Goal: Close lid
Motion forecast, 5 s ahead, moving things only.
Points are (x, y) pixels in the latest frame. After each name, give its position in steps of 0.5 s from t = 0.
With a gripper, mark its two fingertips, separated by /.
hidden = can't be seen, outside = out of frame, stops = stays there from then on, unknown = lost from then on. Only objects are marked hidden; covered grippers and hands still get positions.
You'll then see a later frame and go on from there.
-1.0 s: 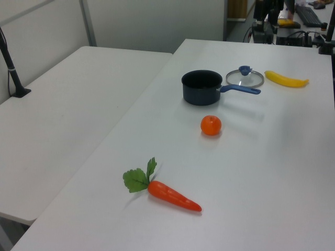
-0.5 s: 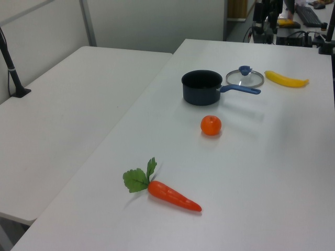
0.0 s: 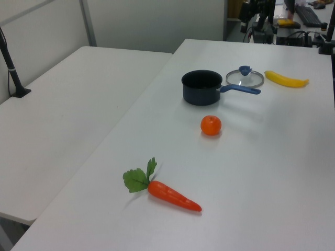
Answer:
glass lid with blue knob: (245, 77) (245, 77) (245, 77) (244, 78) (241, 78) (241, 78) (241, 78) (240, 77) (242, 64) (234, 57) (213, 69)
gripper: (259, 29)/(244, 33) (261, 41)/(243, 43) (259, 56)/(241, 58) (257, 66)/(240, 70) (252, 67)/(236, 70) (249, 68)/(233, 72) (248, 70)/(233, 73) (246, 72)/(235, 74) (246, 58)/(235, 60) (240, 50)/(229, 52) (219, 61)/(208, 64)

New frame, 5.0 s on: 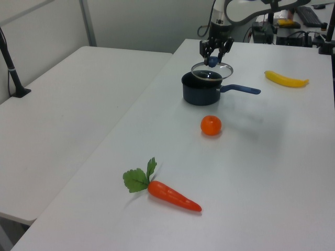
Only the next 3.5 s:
glass lid with blue knob: (212, 70) (208, 74) (205, 76) (204, 76) stops
gripper: (219, 62)/(207, 64) (215, 67)/(203, 70) (210, 69)/(199, 71) (210, 69)/(198, 71) (208, 71)/(196, 73) (208, 71)/(195, 73) (212, 66)/(194, 70) (225, 47)/(207, 52)

